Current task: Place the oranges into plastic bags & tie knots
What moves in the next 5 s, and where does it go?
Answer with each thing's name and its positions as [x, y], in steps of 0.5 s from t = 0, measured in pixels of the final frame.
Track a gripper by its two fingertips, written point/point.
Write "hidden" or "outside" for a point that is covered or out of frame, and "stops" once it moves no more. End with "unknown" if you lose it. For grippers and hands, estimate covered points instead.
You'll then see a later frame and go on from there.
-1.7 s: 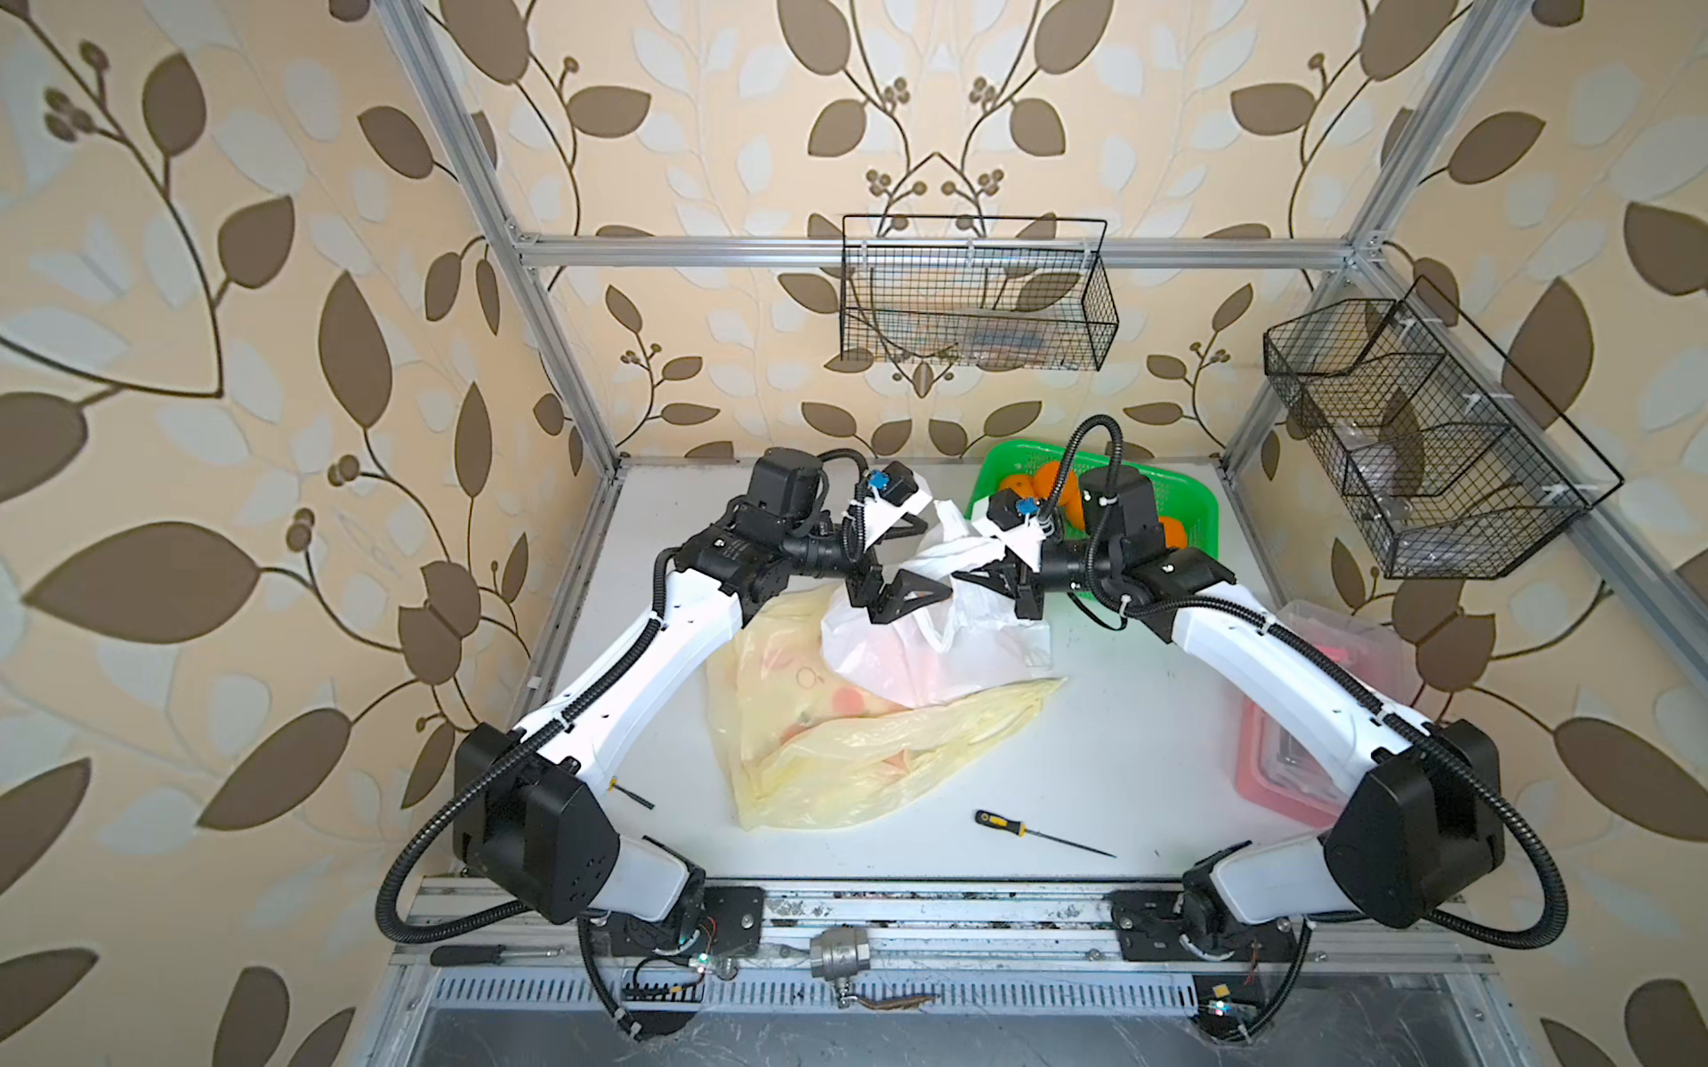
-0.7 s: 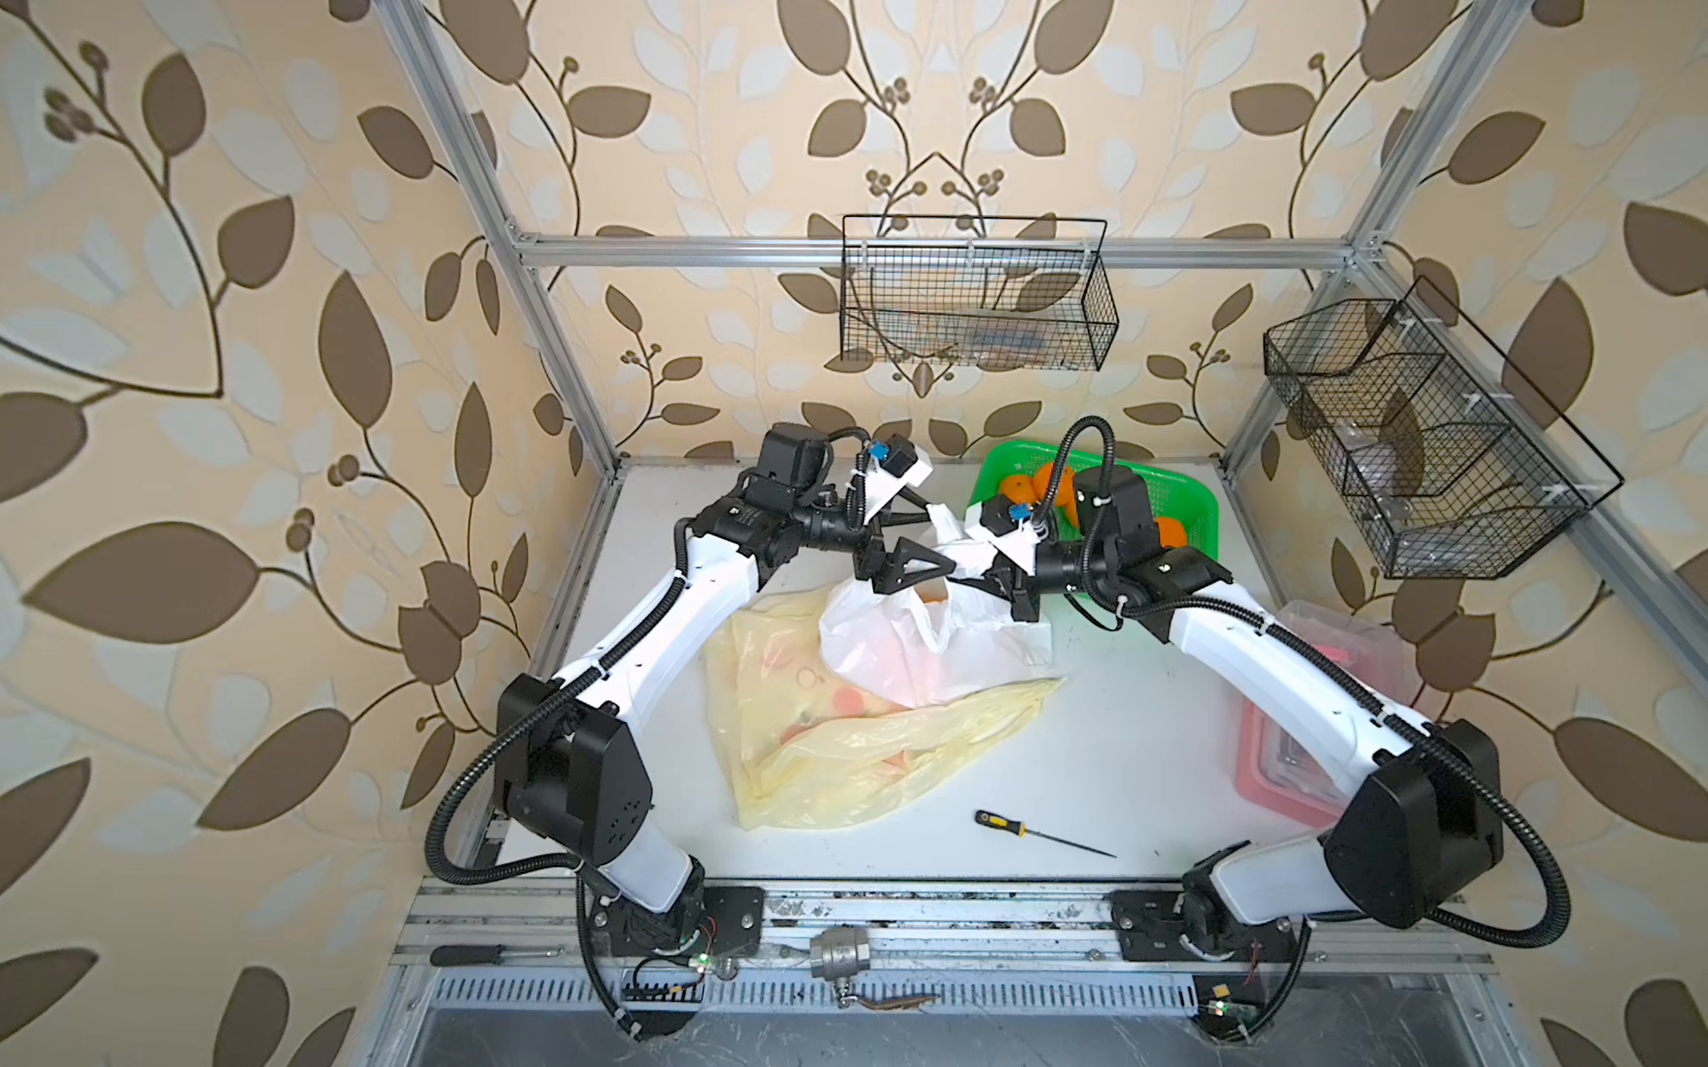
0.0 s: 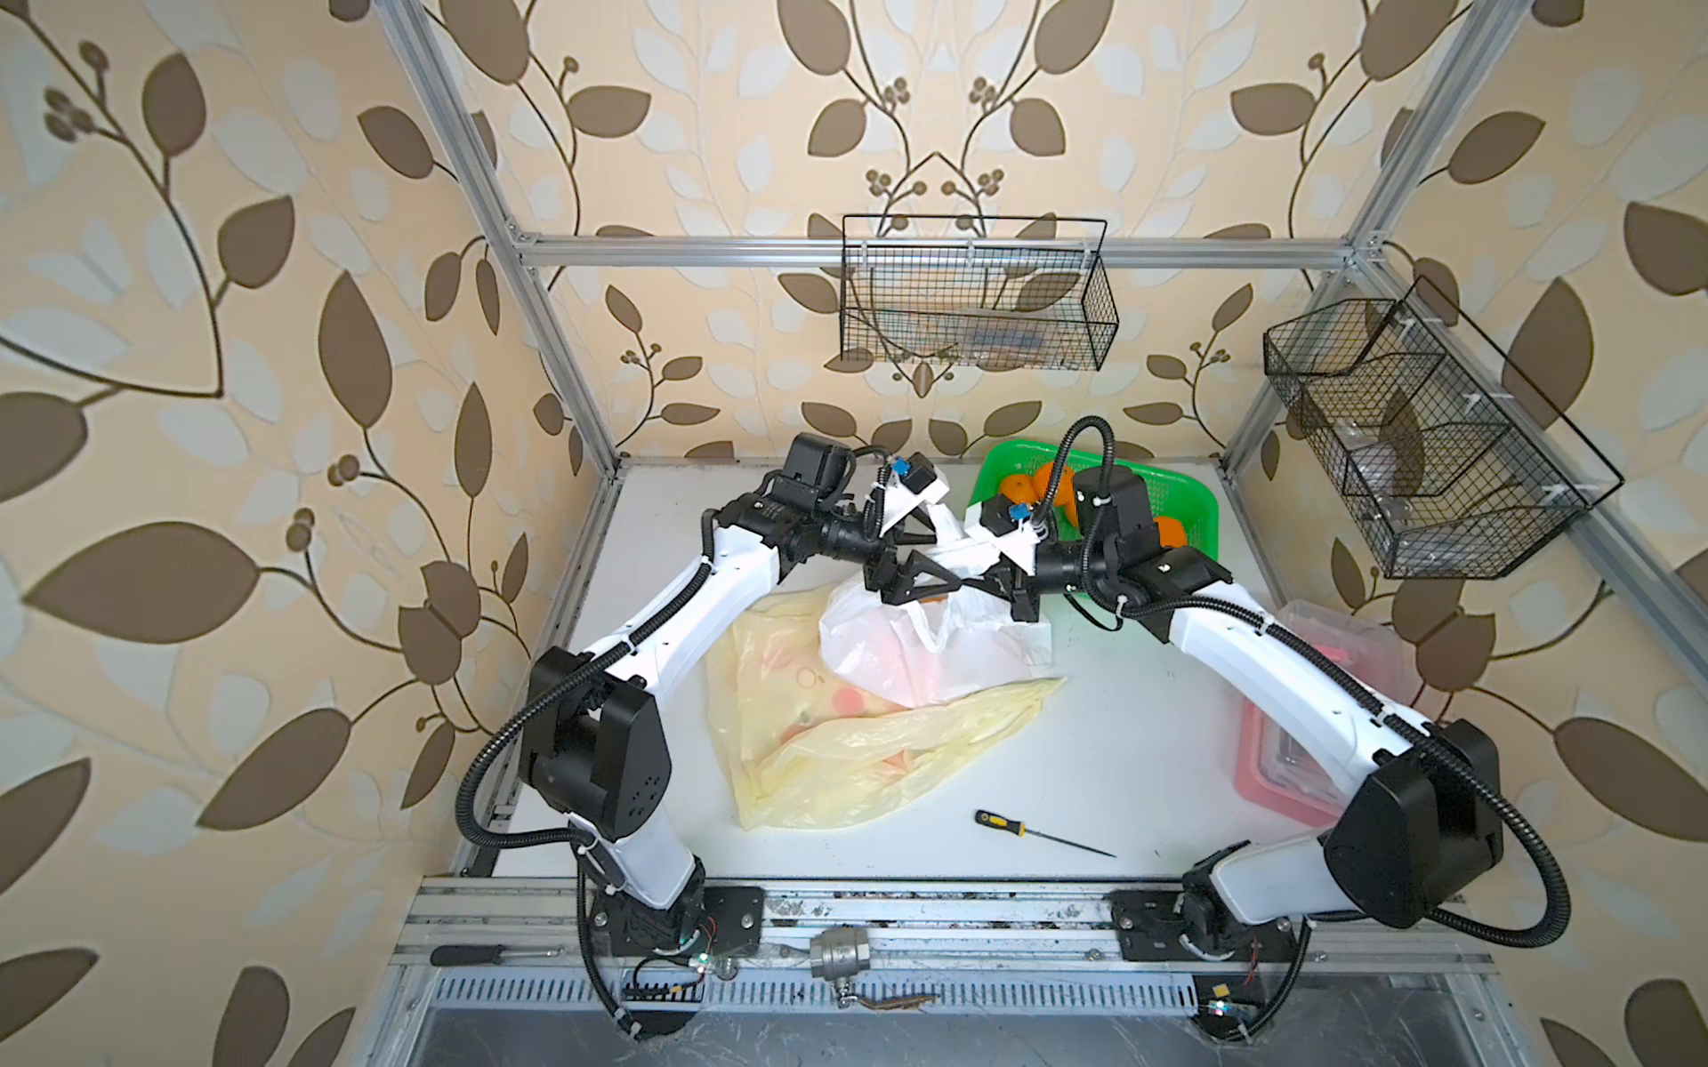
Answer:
robot's left gripper: [946, 539]/[959, 583] [946, 533]/[958, 565] [942, 516]/[957, 557] [944, 521]/[957, 565] [932, 507]/[950, 555] [935, 511]/[946, 546] [947, 533]/[947, 534] [946, 545]/[947, 546] [944, 540]/[945, 542] [938, 531]/[950, 554] [935, 525]/[956, 565]
robot's right gripper: [947, 576]/[947, 574] [950, 571]/[950, 569] [951, 576]/[951, 574] [948, 565]/[948, 563] [938, 564]/[938, 562] [929, 570]/[929, 567] [928, 568]/[928, 566] [948, 554]/[975, 508] [932, 522]/[957, 505] [934, 522]/[936, 521] [958, 547]/[959, 546]

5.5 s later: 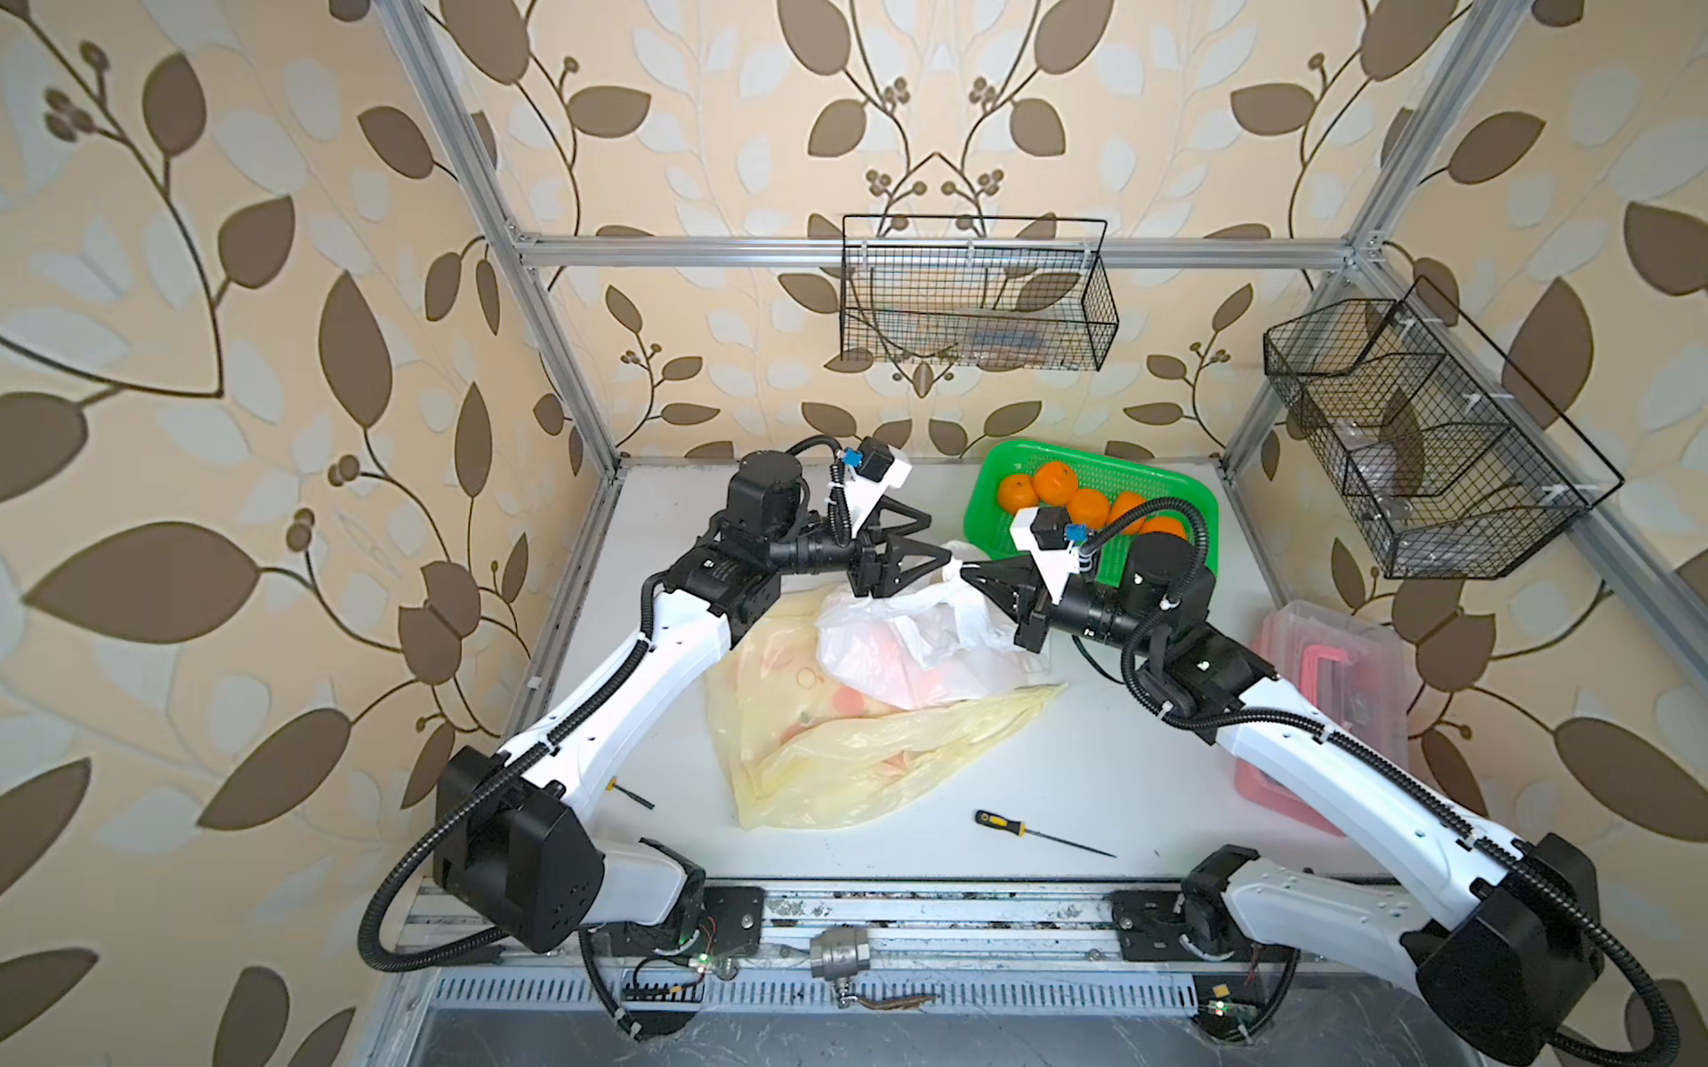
robot's left gripper: [931, 523]/[949, 556] [941, 542]/[951, 569] [950, 559]/[953, 568] [945, 566]/[945, 567] [930, 554]/[930, 555] [920, 516]/[950, 559] [951, 519]/[967, 546] [960, 530]/[972, 556] [960, 541]/[968, 560] stops
robot's right gripper: [962, 572]/[963, 570] [963, 579]/[964, 577] [960, 585]/[961, 583] [963, 586]/[963, 584] [980, 586]/[981, 584] [979, 583]/[980, 581] [977, 578]/[978, 576] [979, 555]/[981, 553] [970, 533]/[972, 532] [973, 530]/[974, 528] [964, 562]/[995, 523]

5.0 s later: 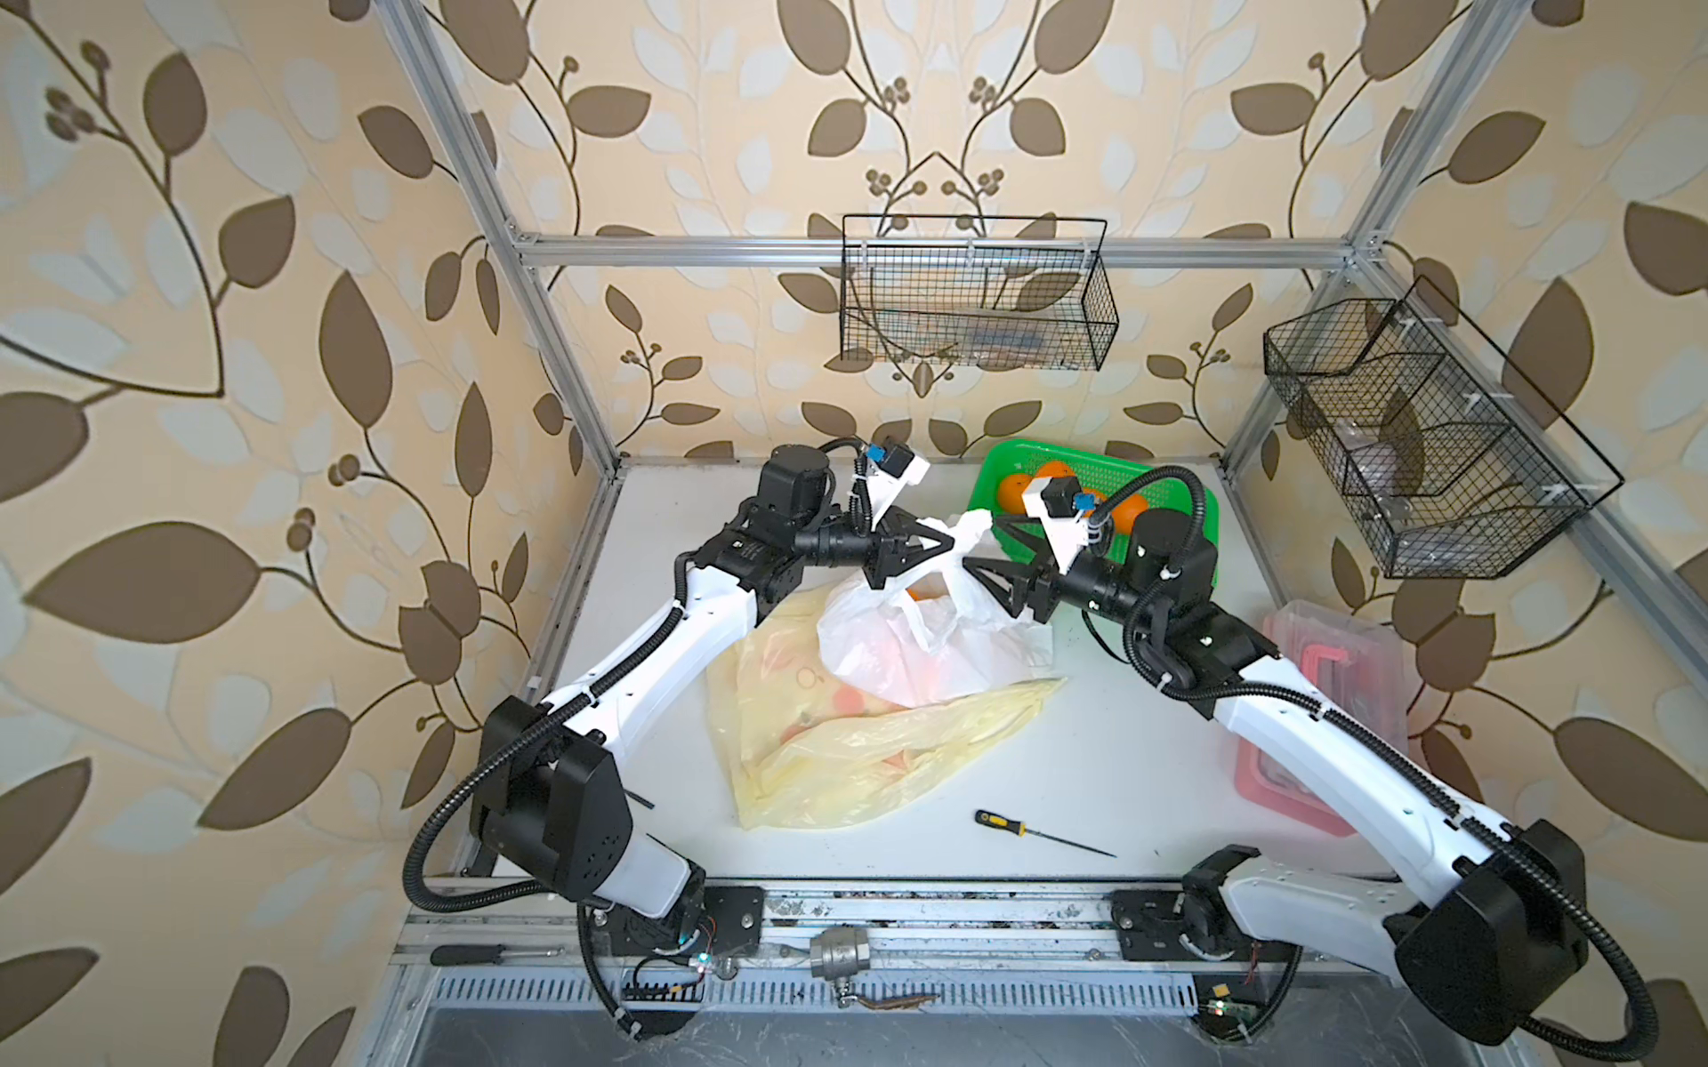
robot's left gripper: [950, 541]/[951, 542] [950, 527]/[950, 528] [952, 525]/[953, 527] [946, 519]/[947, 519] [948, 490]/[949, 491] [953, 485]/[954, 485] [948, 472]/[949, 472] [954, 519]/[955, 519] stops
robot's right gripper: [964, 562]/[995, 523] [956, 580]/[969, 564] [994, 539]/[995, 538] [997, 548]/[1027, 526] [959, 547]/[985, 518] [940, 525]/[967, 498] [977, 486]/[979, 485] [994, 555]/[1017, 543] [977, 567]/[1017, 513] [961, 548]/[984, 499] [951, 537]/[970, 495]

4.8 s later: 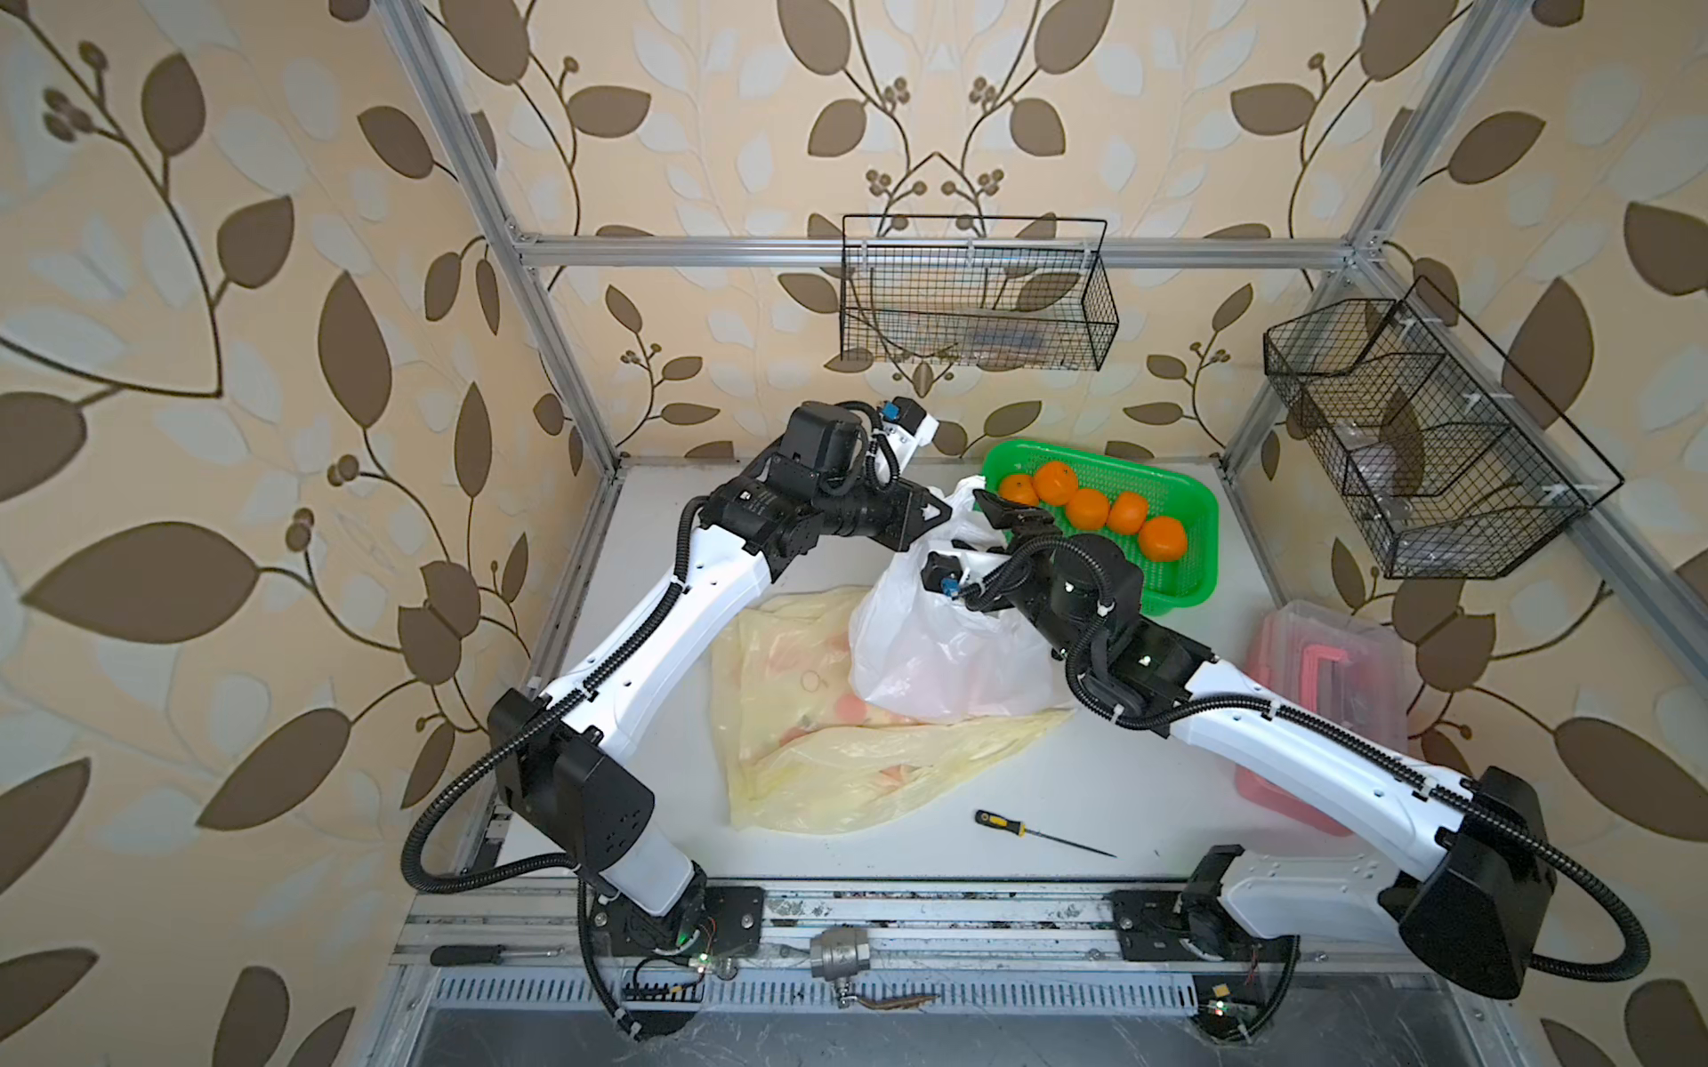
white plastic bag: [961, 627] [961, 627] [961, 627] [962, 632] [972, 638] [998, 627] [999, 627] [1006, 631] stops
robot's left gripper: [948, 513]/[949, 514] [953, 519]/[954, 519] [955, 524]/[956, 525] [950, 526]/[962, 535] [870, 511]/[908, 533] [999, 618]/[1017, 655] [1019, 595]/[1027, 606] [980, 545]/[999, 561] [970, 556]/[999, 586] [987, 569]/[1009, 601] [1000, 574]/[1016, 601]
robot's right gripper: [955, 541]/[976, 493] [949, 540]/[962, 503] [949, 535]/[959, 505] [955, 526]/[956, 524] [980, 553]/[982, 551] [989, 537]/[990, 536] [989, 546]/[990, 544] [1000, 550]/[1002, 549] [1009, 562]/[1010, 561] [1007, 579]/[1008, 577] [1008, 591]/[1009, 589]

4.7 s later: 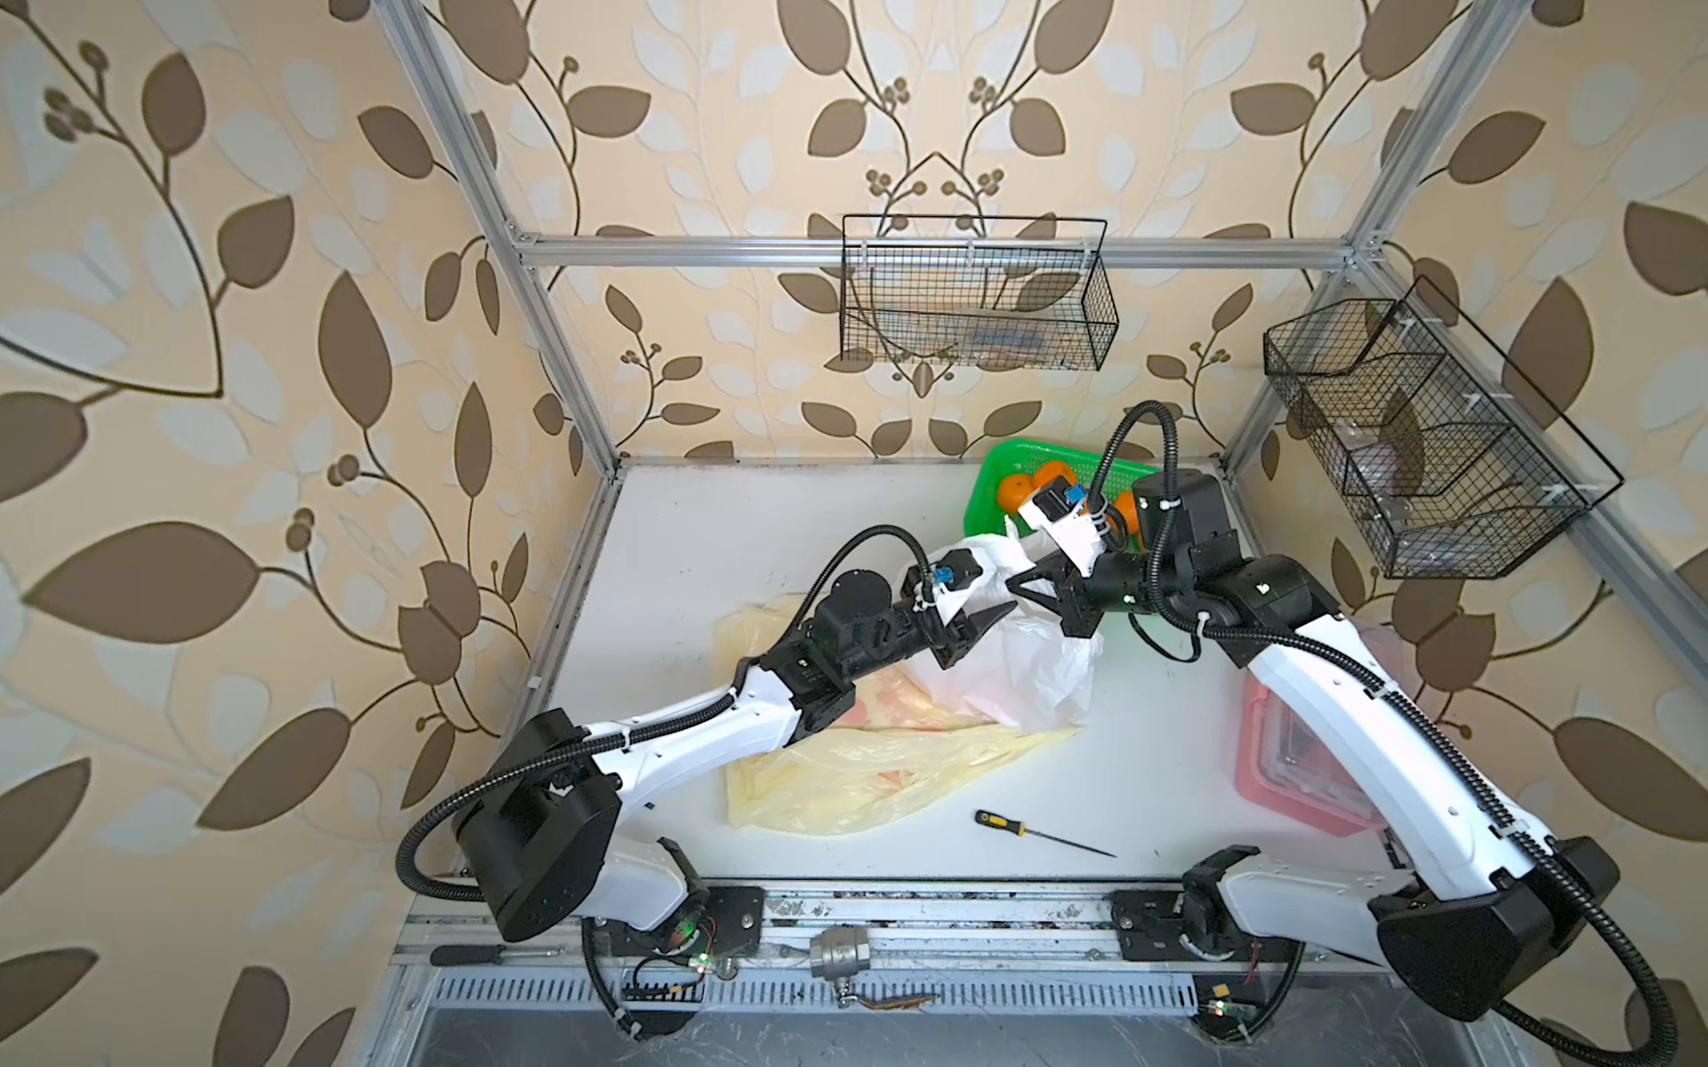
white plastic bag: [1006, 643] [1006, 643] [1006, 640] [1006, 635] [1006, 635] [1006, 635] [1006, 635] [1003, 632] [974, 627] [934, 623] [936, 630]
robot's left gripper: [991, 570]/[1012, 602] [1008, 588]/[1015, 600] [1011, 587]/[1012, 589] [1008, 577]/[1009, 579] [1013, 566]/[1014, 568] [1014, 566]/[1015, 568] [1012, 565]/[1013, 567] [996, 576]/[997, 577] [916, 532]/[917, 532] [828, 564]/[830, 564] [763, 595]/[822, 586]
robot's right gripper: [1008, 585]/[1009, 584] [1008, 592]/[1009, 590] [1013, 585]/[1017, 580] [1037, 526]/[1075, 509] [1010, 479]/[1038, 484] [983, 507]/[999, 511] [998, 498]/[999, 499] [1041, 486]/[1043, 486] [1031, 512]/[1033, 511] [1094, 515]/[1096, 514] [1077, 528]/[1126, 521]

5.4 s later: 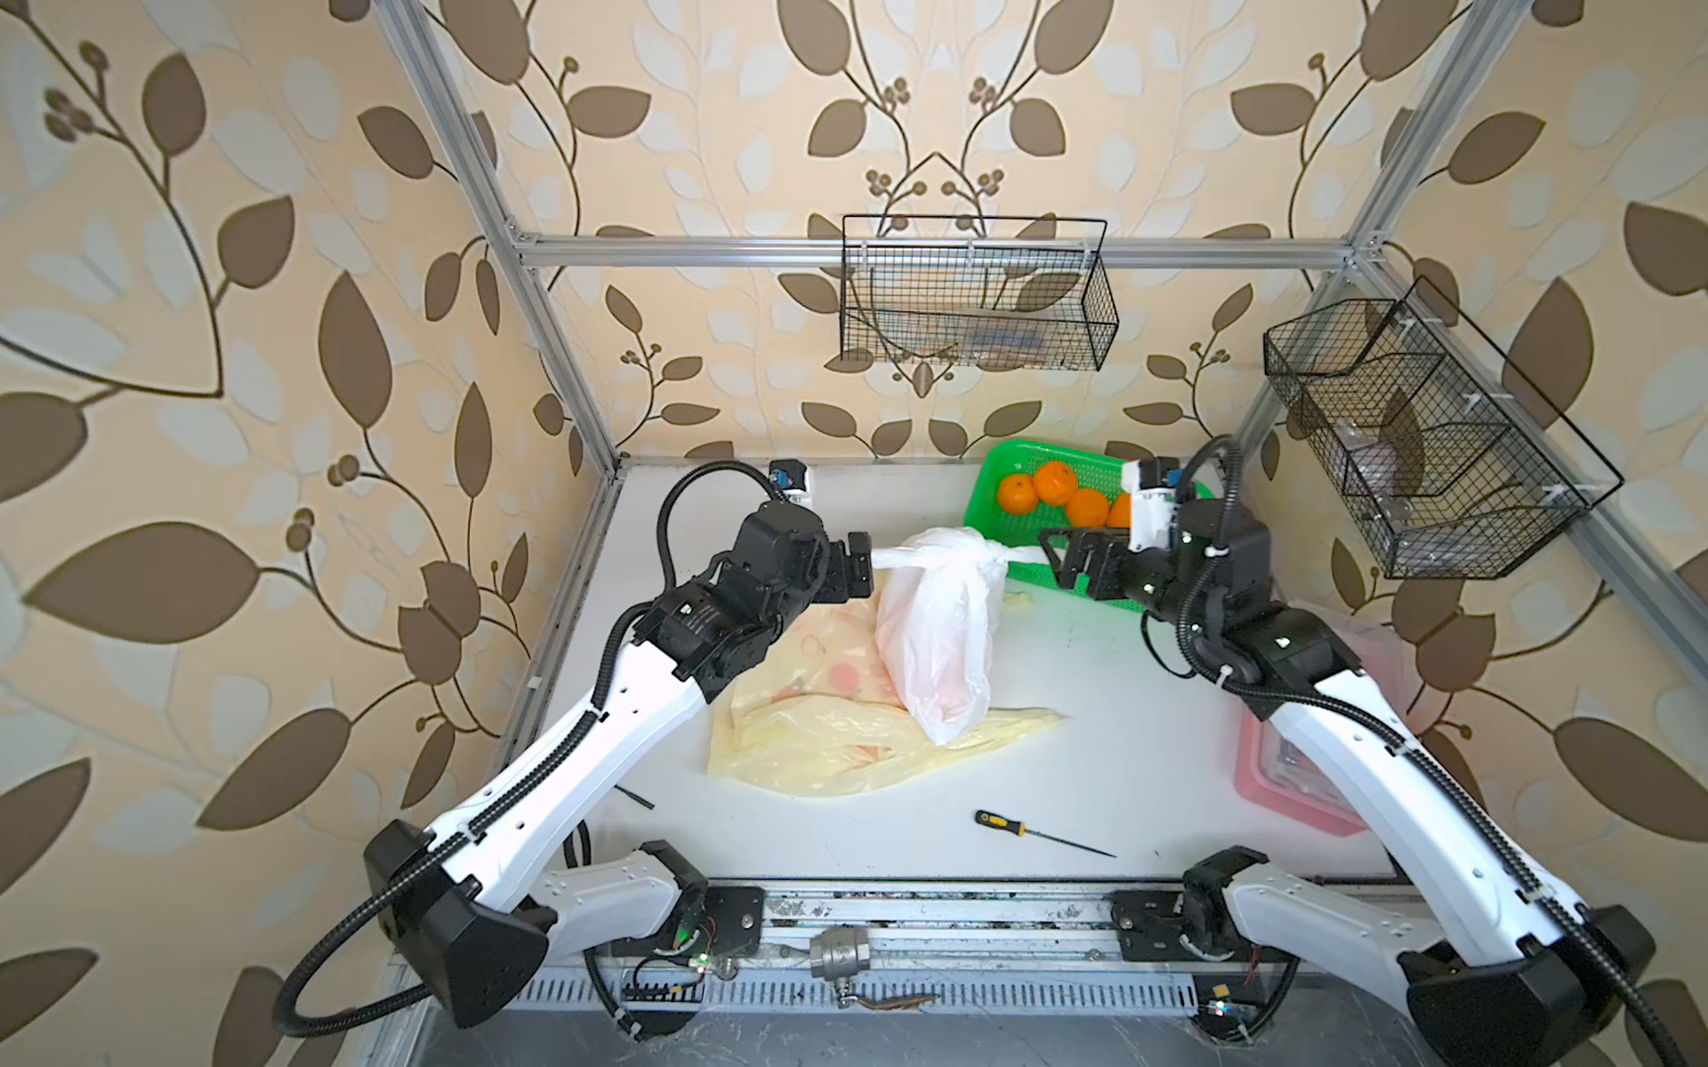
white plastic bag: [942, 630] [910, 584] [878, 539] [846, 493] [793, 483] stops
yellow plastic bag: [851, 680] [851, 679] [851, 678] [851, 678] [851, 678] [851, 678] [851, 678] [851, 678] [851, 678] [886, 670] [894, 667]
robot's left gripper: [792, 545]/[867, 544] [764, 545]/[830, 526] [722, 610]/[779, 576] [721, 654]/[774, 614] [722, 663]/[775, 623] [804, 627]/[864, 611] [885, 632]/[929, 625] [902, 634]/[941, 629] [908, 632]/[910, 632] [970, 596]/[972, 596] [963, 578]/[965, 578]
robot's right gripper: [1040, 534]/[1103, 535] [935, 558]/[995, 570] [931, 546]/[941, 546] [850, 429]/[859, 427] [784, 425]/[840, 413] [947, 479]/[1012, 479] [1052, 579]/[1107, 600] [1058, 586]/[1108, 604] [1081, 561]/[1128, 579] [1078, 509]/[1122, 527] [1048, 466]/[1086, 483]

